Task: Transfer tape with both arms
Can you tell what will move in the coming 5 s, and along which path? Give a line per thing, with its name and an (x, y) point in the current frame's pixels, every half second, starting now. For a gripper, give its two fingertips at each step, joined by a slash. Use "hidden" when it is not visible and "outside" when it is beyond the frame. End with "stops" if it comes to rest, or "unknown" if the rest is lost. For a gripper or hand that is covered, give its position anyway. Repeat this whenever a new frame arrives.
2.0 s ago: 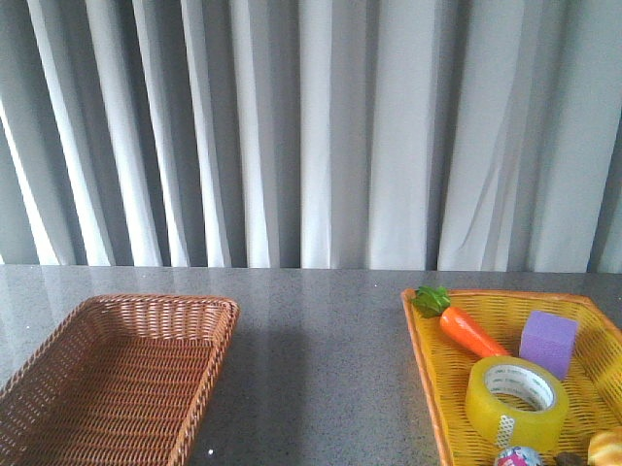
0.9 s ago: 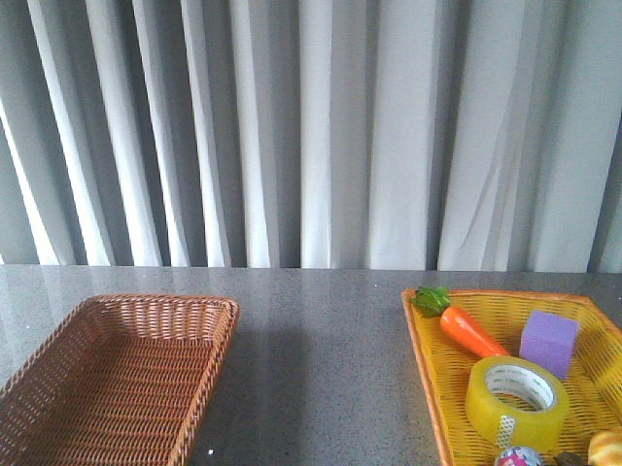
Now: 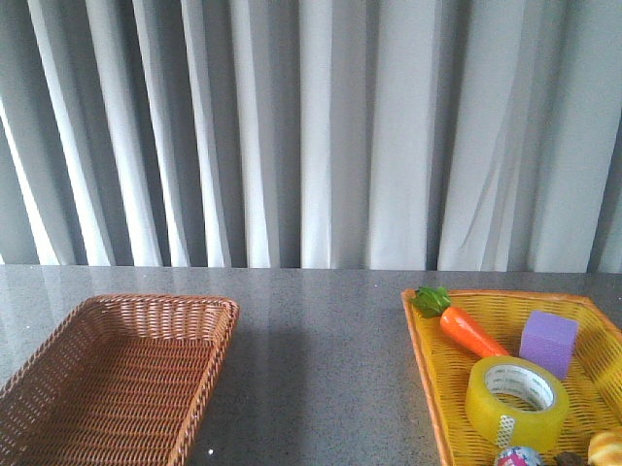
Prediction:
yellow tape roll: (517, 404) (517, 404) (517, 404) (517, 404) (517, 404) (517, 404) (521, 401) (488, 356) (391, 322) (333, 385) (333, 400)
robot's left gripper: outside outside outside outside/(22, 327) outside/(15, 378) outside/(13, 383) outside/(12, 382) outside/(9, 382) outside/(9, 383) outside/(8, 390) outside/(8, 391)
robot's right gripper: outside outside outside (614, 303)/outside (556, 342)/(608, 340) (551, 393)/(597, 394) (545, 413)/(581, 414) (547, 359)/(564, 358) (380, 304)/(395, 298) (348, 390)/(362, 383) (342, 408)/(365, 394)

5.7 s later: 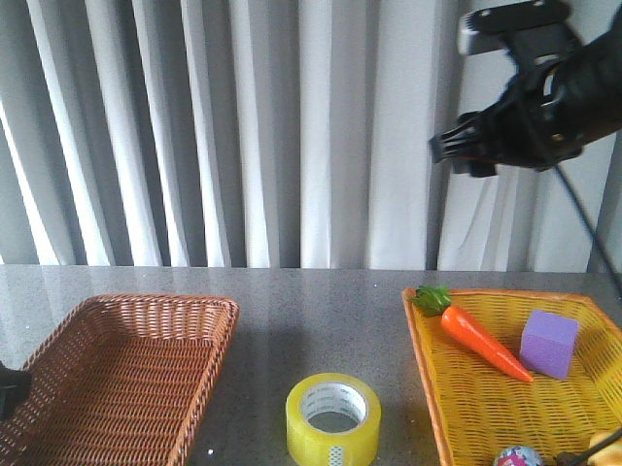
yellow tape roll: (333, 421) (333, 421) (333, 421) (333, 421) (333, 421) (330, 422) (327, 410) (253, 300) (170, 300) (122, 401) (126, 395)
robot's left gripper: outside/(6, 391) outside/(6, 381) (27, 294)/(83, 305) (233, 273)/(277, 289) (292, 376)/(334, 393) (292, 413)/(331, 426) (292, 409)/(307, 413) (251, 268)/(267, 273) (47, 246)/(67, 244) (83, 403)/(102, 401) (86, 387)/(116, 383)
robot's right gripper: (457, 162)/(499, 154) outside outside stops

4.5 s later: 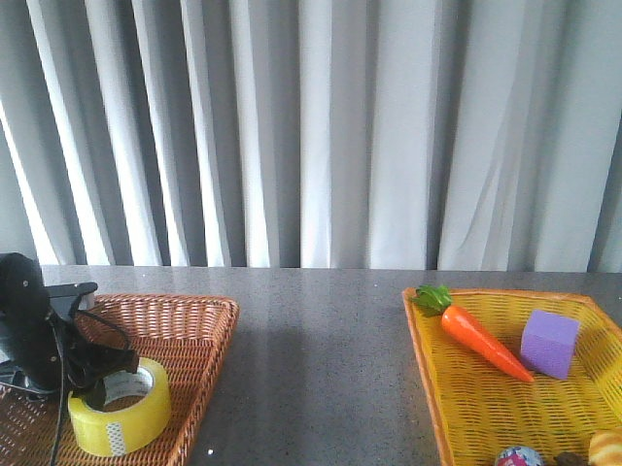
yellow tape roll: (120, 406) (126, 395) stops
robot's left gripper: (83, 404)/(102, 402) (86, 387)/(116, 383) (58, 305)/(108, 301) outside outside outside outside outside outside stops

